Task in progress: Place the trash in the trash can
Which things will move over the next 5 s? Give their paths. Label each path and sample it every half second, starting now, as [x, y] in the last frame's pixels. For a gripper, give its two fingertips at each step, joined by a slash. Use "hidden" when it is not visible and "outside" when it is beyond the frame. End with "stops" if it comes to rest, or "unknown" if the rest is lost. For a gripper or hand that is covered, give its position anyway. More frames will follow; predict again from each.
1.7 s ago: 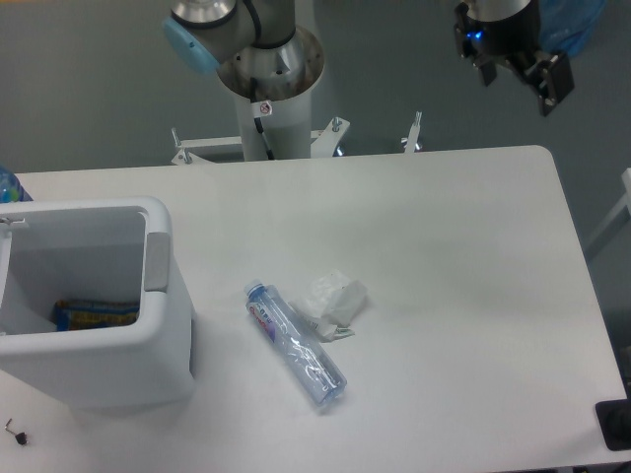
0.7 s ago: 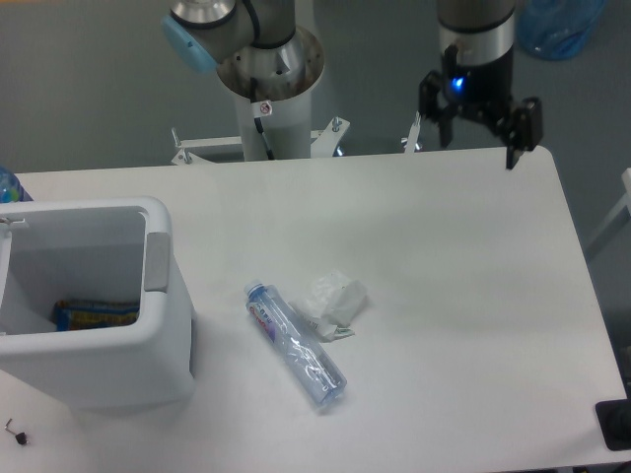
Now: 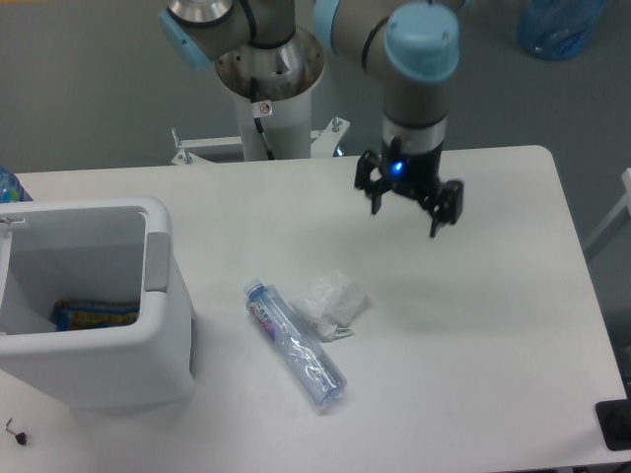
crumpled white plastic wrapper: [333, 305] [333, 305] [332, 307] [330, 309] [335, 312] [341, 316] [287, 274] [126, 238] [86, 255] [75, 274] [88, 285]
gripper: [433, 231]/[379, 210] [396, 279]/[347, 255] [382, 299]/[338, 270] [370, 302]/[349, 287] [365, 296]/[365, 296] [376, 285]/[376, 285] [337, 231]/[337, 231] [179, 201]/[179, 201] [93, 195]/[93, 195] [127, 220]/[56, 184] [229, 228]/[152, 207]

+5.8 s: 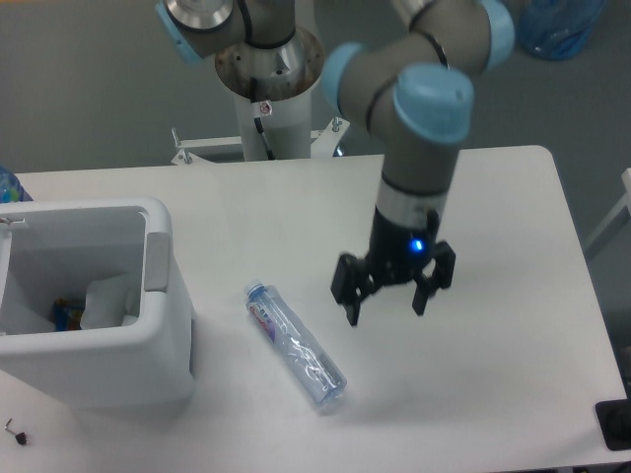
clear plastic bottle: [296, 345] [296, 345] [296, 345] [296, 343] [296, 338] [295, 338] [331, 330] [341, 303] [269, 265] [160, 242] [74, 259]
gripper: [417, 310]/[355, 319] [397, 363]/[342, 376] [372, 377]/[320, 390] [362, 382]/[311, 397] [347, 385]/[312, 394] [342, 386]/[311, 394] [389, 382]/[350, 389] [421, 337]/[370, 344] [309, 275]/[249, 276] [186, 261]/[124, 255] [95, 295]/[36, 283]

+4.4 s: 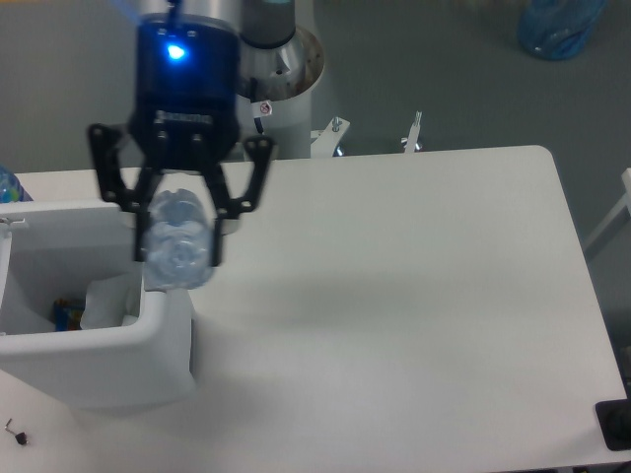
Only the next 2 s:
clear plastic bottle: [179, 238] [94, 256] [41, 267] [102, 279] [97, 277]
gripper: [214, 260]/[152, 256] [112, 288]/[52, 277] [66, 296]/[3, 281] [83, 301]/outside [235, 304]/[140, 299]

